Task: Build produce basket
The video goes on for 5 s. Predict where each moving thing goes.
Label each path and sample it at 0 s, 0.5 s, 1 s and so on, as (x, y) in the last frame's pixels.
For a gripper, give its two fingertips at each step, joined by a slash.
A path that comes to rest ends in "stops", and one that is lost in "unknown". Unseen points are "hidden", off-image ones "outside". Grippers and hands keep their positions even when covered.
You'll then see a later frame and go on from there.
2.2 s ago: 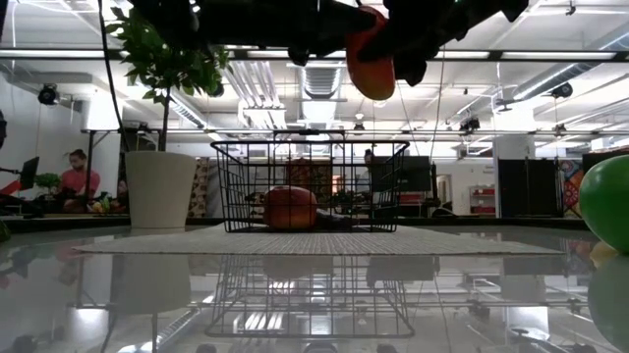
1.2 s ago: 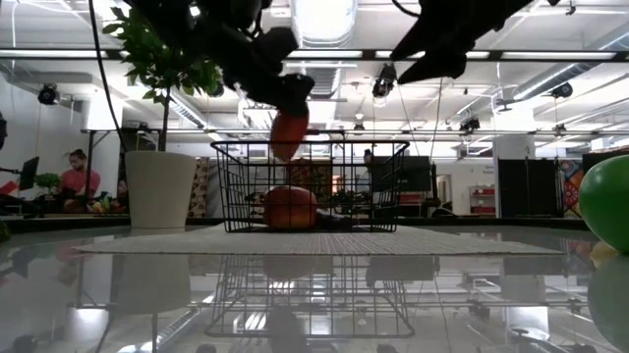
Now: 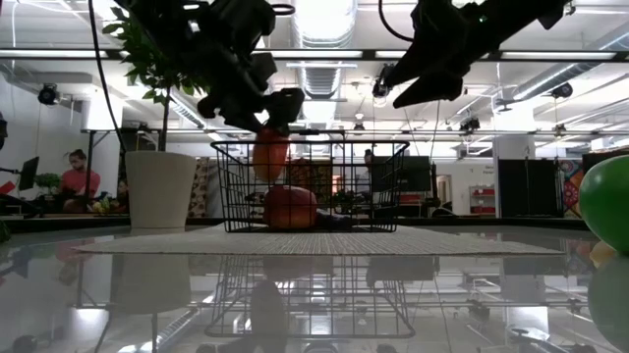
red-orange mango: (270, 154) (266, 157) (267, 157) (268, 181) (268, 204) stops
robot's left gripper: (263, 129)/(283, 131) (259, 135)/(279, 136) (260, 135)/(280, 136) (257, 135)/(283, 136) (257, 135)/(283, 136) (275, 81)/(297, 86) (310, 40)/(320, 35) stops
robot's right gripper: (383, 85)/(392, 104) (380, 88)/(389, 106) (380, 88)/(388, 106) (380, 88)/(389, 106) (382, 93)/(391, 111) (385, 82)/(392, 104) (433, 25)/(438, 79) (590, 104)/(577, 118) outside/(622, 145) outside outside

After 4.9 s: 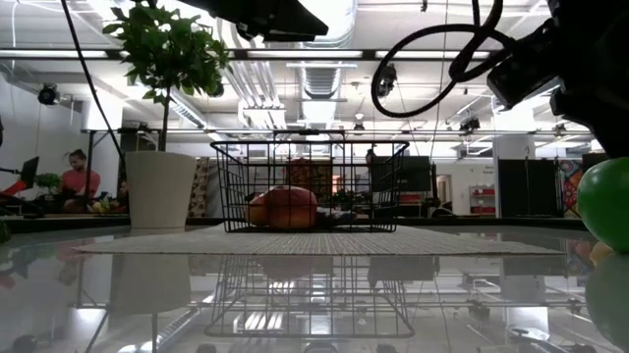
green apple: (622, 205) (559, 137) (465, 49) (380, 51) (352, 126) (351, 156) (350, 186) (351, 204) stops
robot's left gripper: (311, 36)/(322, 31) (315, 25)/(325, 12) (291, 3)/outside (272, 8)/outside (272, 10)/outside (271, 14)/(276, 2) (271, 14)/(276, 2) (271, 14)/(276, 2) (271, 15)/(276, 3) (272, 17)/(276, 5) (271, 1)/outside
robot's right gripper: outside (614, 113)/(585, 136) (467, 14)/(471, 45) (374, 30)/(389, 50) (352, 127)/(358, 133) (351, 181)/(358, 175) (349, 193)/(356, 187) (349, 196)/(357, 188) (354, 158)/(365, 153) (356, 55)/(363, 67) (371, 2)/(361, 29)

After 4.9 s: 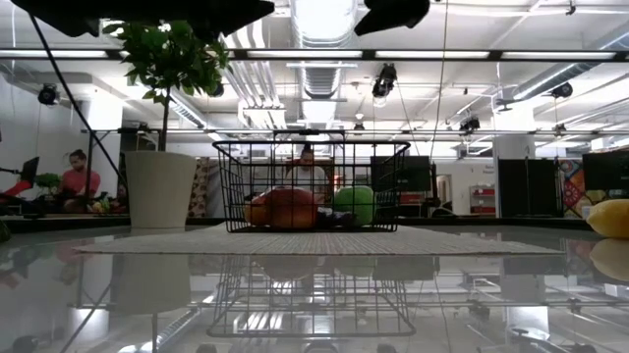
red-yellow peach: hidden hidden hidden hidden hidden hidden hidden (168, 56) (263, 41) (270, 44) (284, 42)
robot's left gripper: (272, 5)/outside (227, 49)/outside outside outside outside outside outside (181, 45)/(163, 36) (261, 30)/(254, 21) (268, 33)/(263, 26) (278, 34)/(276, 27)
robot's right gripper: (365, 7)/(357, 32) (394, 24)/(381, 48) (397, 39)/(382, 60) (396, 39)/(382, 61) (395, 38)/(383, 62) (395, 38)/(383, 62) (394, 36)/(382, 61) (370, 20)/(359, 41) (314, 9)/(311, 23) (318, 25)/(315, 35) (299, 29)/(298, 38)

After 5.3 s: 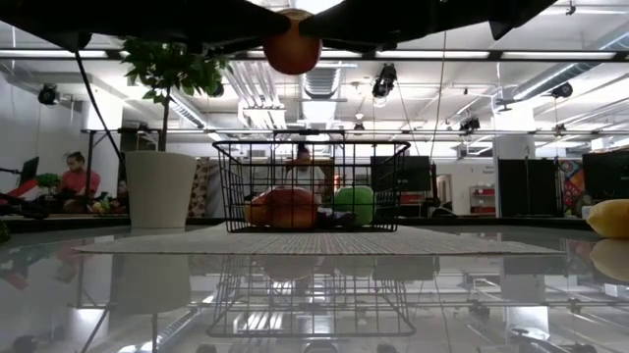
red-yellow peach: (293, 41) (294, 42) (313, 68) (344, 109) (353, 160) (355, 173) (359, 199) (359, 207) stops
robot's left gripper: (285, 31)/(284, 23) (285, 30)/(284, 21) (275, 21)/(273, 21) (263, 11)/(265, 24) (257, 20)/(260, 34) (247, 15)/(250, 24) stops
robot's right gripper: (299, 29)/(297, 37) (299, 33)/(297, 38) (318, 52)/(319, 64) (338, 100)/(349, 108) (347, 159)/(356, 161) (347, 167)/(357, 169) (348, 169)/(361, 171) (358, 171)/(367, 172) (358, 135)/(358, 135) (374, 54)/(374, 54) (519, 114)/(519, 114)

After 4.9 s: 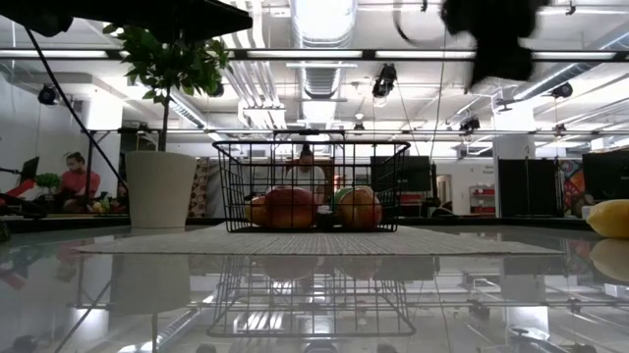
yellow lemon: (615, 219) (615, 219) (615, 219) (615, 219) (618, 218) (620, 214) (575, 178) (444, 117) (389, 141) (334, 164) (303, 181)
robot's left gripper: (247, 16)/(250, 22) (247, 16)/(250, 22) (247, 16)/(250, 22) (247, 16)/(250, 23) (247, 16)/(250, 23) (247, 16)/(250, 23) (247, 16)/(250, 23) (247, 16)/(250, 22) outside (228, 6)/outside (219, 49)/outside
robot's right gripper: (467, 89)/(467, 89) (617, 144)/(618, 144) (613, 164)/(606, 161) (622, 192)/(610, 182) outside/(614, 209) (619, 224)/(612, 216) (600, 191)/(596, 186) (404, 72)/(410, 75) (324, 94)/(331, 98) (299, 162)/(307, 161) (296, 167)/(311, 165)

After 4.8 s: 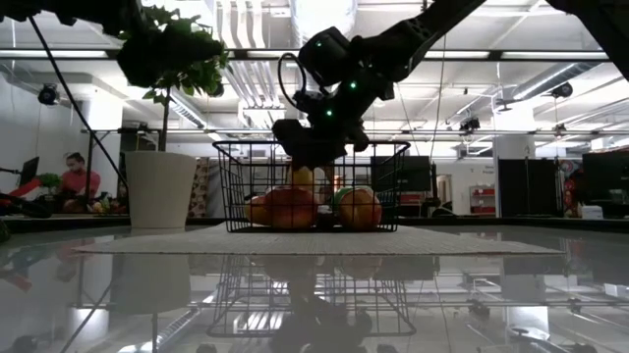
yellow lemon: (301, 178) (307, 185) (312, 191) stops
long green vegetable: hidden hidden hidden hidden hidden hidden hidden hidden (177, 29) (277, 22) (294, 24)
robot's left gripper: (220, 46)/outside (192, 104)/(201, 57) (85, 160)/(97, 143) outside outside outside outside outside (208, 1)/outside (283, 2)/outside (296, 0)/outside
robot's right gripper: (294, 169)/(306, 168) (303, 154)/(319, 152) (310, 117)/(324, 116) (333, 106)/(343, 105) (351, 82)/(360, 85) (356, 85)/(364, 90) (358, 88)/(366, 92) (357, 95)/(363, 99) (360, 25)/(349, 47) (323, 9)/(312, 37) (310, 14)/(307, 34)

